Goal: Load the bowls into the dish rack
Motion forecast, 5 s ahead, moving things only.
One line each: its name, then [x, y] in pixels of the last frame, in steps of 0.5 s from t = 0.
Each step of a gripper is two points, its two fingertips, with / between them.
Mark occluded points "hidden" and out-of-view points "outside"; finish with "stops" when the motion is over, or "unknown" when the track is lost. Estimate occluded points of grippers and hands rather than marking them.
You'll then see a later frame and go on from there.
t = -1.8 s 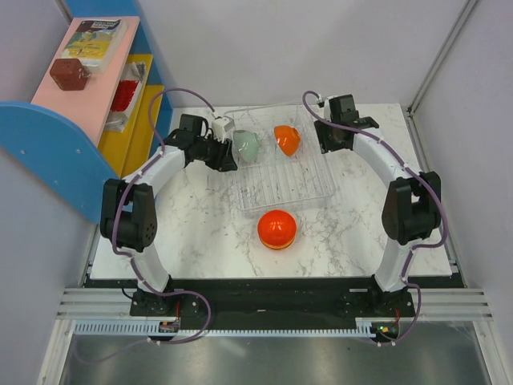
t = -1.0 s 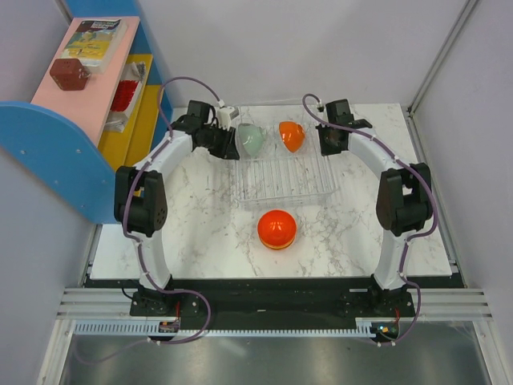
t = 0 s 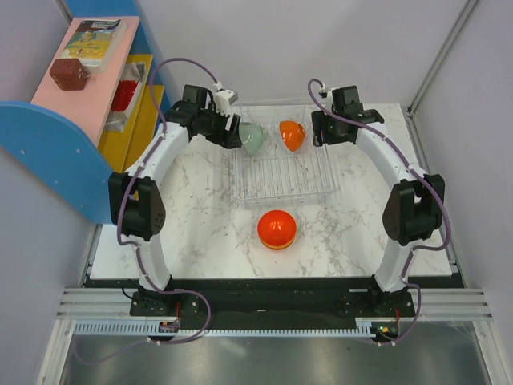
red-orange bowl: [277, 229] [277, 229] [277, 229] [274, 231] [271, 234] stops
lime green bowl: [277, 231] [277, 231] [277, 231] [274, 234] [271, 237] [269, 240] stops
red-orange bowl: [277, 233] [277, 233] [277, 233] [274, 235] [271, 239] [269, 242] stops
robot's left gripper: [227, 137]/[242, 145] [259, 197]/[266, 221] [265, 216]/[270, 238] [265, 218]/[269, 234] [266, 222]/[268, 228] [269, 220]/[269, 220] [270, 221]/[270, 221] [269, 223]/[270, 224] [269, 222]/[270, 224] [269, 223]/[269, 223] [271, 220]/[271, 220]
robot's right gripper: [314, 143]/[331, 140] [318, 140]/[339, 132] [316, 150]/[339, 140] [315, 151]/[338, 141] [315, 151]/[337, 141] [315, 151]/[337, 142] [313, 153]/[335, 144] [312, 154]/[334, 145] [312, 155]/[334, 146] stops

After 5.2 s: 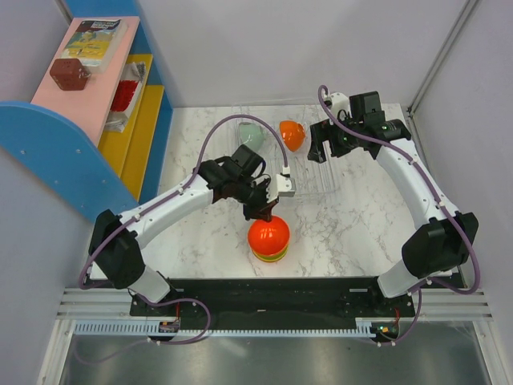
red-orange bowl: [269, 235] [261, 171] [269, 171] [272, 165] [272, 165] [273, 165] [276, 166] [297, 153] [304, 156] stops
robot's left gripper: [271, 219]/[271, 219] [259, 160]/[259, 160] [267, 158]/[267, 158] [270, 151]/[270, 151] [271, 150]/[271, 150] [270, 151]/[271, 152] [255, 141]/[265, 158] [227, 158]/[239, 177] [233, 180]/[239, 202] [251, 203]/[255, 227] [251, 207]/[256, 230]
robot's right gripper: [309, 157]/[330, 147] [295, 161]/[310, 155] [286, 159]/[293, 163] [282, 157]/[288, 164] [276, 163]/[280, 169] [276, 164]/[280, 170] [278, 164]/[284, 169] [293, 154]/[308, 154] [296, 158]/[314, 149] [305, 159]/[320, 149] [303, 161]/[318, 151]

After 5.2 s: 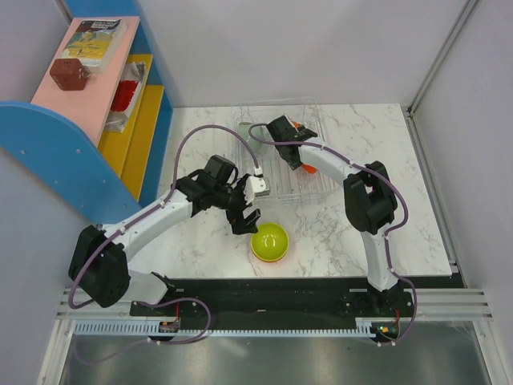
red-orange bowl: [304, 160] [303, 163] [302, 164] [302, 165] [302, 165] [302, 165] [302, 165] [302, 165] [302, 166] [298, 168] [298, 168]
lime green bowl: [269, 241] [269, 241] [269, 240] [267, 238] [264, 236] [260, 228] [253, 215] [250, 209] [248, 206] [245, 201] [240, 188]
robot's left gripper: [252, 206]/[258, 230] [252, 205]/[260, 229] [255, 209]/[262, 233] [260, 224]/[260, 225] [260, 223]/[260, 223] [258, 212]/[258, 212] [249, 194]/[249, 194] [244, 189]/[244, 189] [243, 188]/[243, 188] [242, 187]/[242, 187] [234, 173]/[234, 173]
robot's right gripper: [303, 161]/[318, 150] [298, 167]/[317, 153] [296, 170]/[315, 155] [295, 170]/[315, 155] [294, 171]/[314, 155] [292, 171]/[313, 156] [291, 171]/[311, 156] [290, 171]/[311, 156] [292, 168]/[311, 151] [278, 180]/[296, 162] [293, 154]/[315, 146]

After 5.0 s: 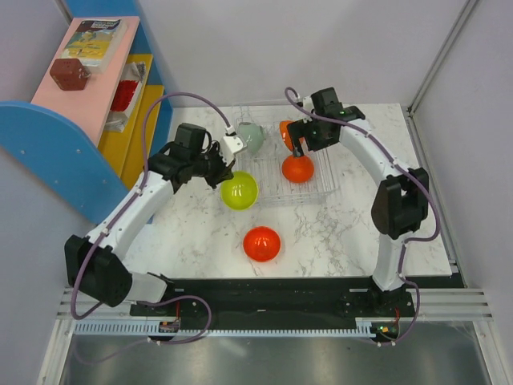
lime green bowl: [239, 190] [250, 170] [254, 169] [262, 175] [264, 176] [264, 176] [263, 175] [262, 177] [264, 171] [269, 158] [270, 160]
robot's left gripper: [233, 176]/[233, 176] [245, 156]/[245, 156] [248, 155]/[248, 155] [258, 160]/[258, 160] [259, 161]/[259, 161] [259, 160]/[259, 160] [259, 159]/[259, 159] [255, 149]/[263, 169] [218, 156]/[232, 177] [218, 189]/[228, 213] [211, 192]/[223, 217]
robot's right gripper: [293, 156]/[316, 148] [274, 168]/[287, 164] [273, 168]/[280, 169] [269, 170]/[276, 171] [269, 170]/[275, 171] [268, 173]/[274, 175] [269, 174]/[273, 176] [267, 176]/[272, 178] [268, 165]/[278, 164] [265, 163]/[280, 154] [269, 165]/[282, 153]

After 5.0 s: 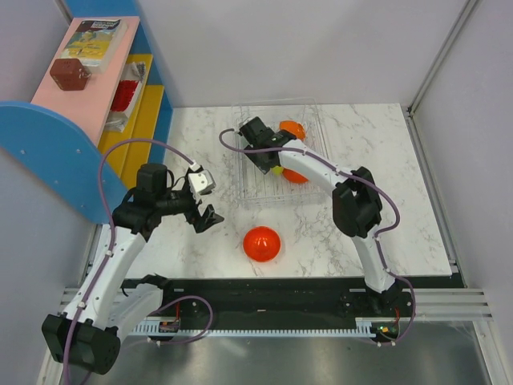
lime green bowl: [271, 160] [266, 160] hidden [258, 171] [261, 170] [260, 170] [253, 170] [252, 170] [252, 169] [252, 167] [252, 164]
robot's left gripper: [212, 192]/[223, 217] [212, 194]/[223, 219] [211, 194]/[223, 219] [211, 194]/[223, 218] [210, 193]/[222, 218] [210, 193]/[222, 218] [211, 193]/[222, 218] [220, 197]/[229, 221] [239, 210]/[247, 233] [243, 218]/[251, 240] [249, 230]/[250, 233]
robot's right gripper: [269, 165]/[282, 152] [267, 167]/[277, 153] [261, 171]/[274, 151] [256, 180]/[269, 158] [257, 182]/[271, 161] [251, 181]/[265, 162] [240, 181]/[253, 164] [250, 176]/[265, 160] [279, 168]/[296, 153] [279, 177]/[294, 166] [285, 173]/[301, 162]

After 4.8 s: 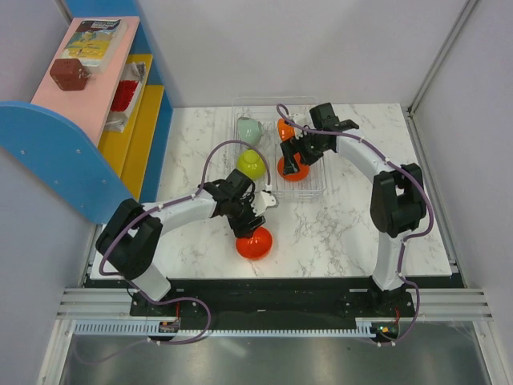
red-orange bowl: [254, 242] [252, 236] [248, 226] [249, 212] [247, 184] [251, 173] [256, 173] [258, 173] [260, 171] [266, 164] [279, 162]
robot's left gripper: [246, 223]/[251, 236] [251, 230]/[251, 230] [250, 211]/[250, 212] [249, 197]/[249, 197] [242, 162]/[242, 162] [252, 161]/[252, 161] [258, 159]/[258, 159] [260, 160]/[260, 160] [257, 151]/[265, 172] [210, 141]/[225, 159] [201, 174]/[216, 193]
robot's right gripper: [284, 173]/[300, 163] [283, 170]/[299, 160] [281, 164]/[298, 155] [289, 160]/[309, 150] [280, 151]/[291, 146] [276, 163]/[279, 166] [264, 175]/[267, 177] [264, 175]/[267, 177] [264, 176]/[266, 178] [267, 170]/[276, 169] [272, 166]/[288, 156]

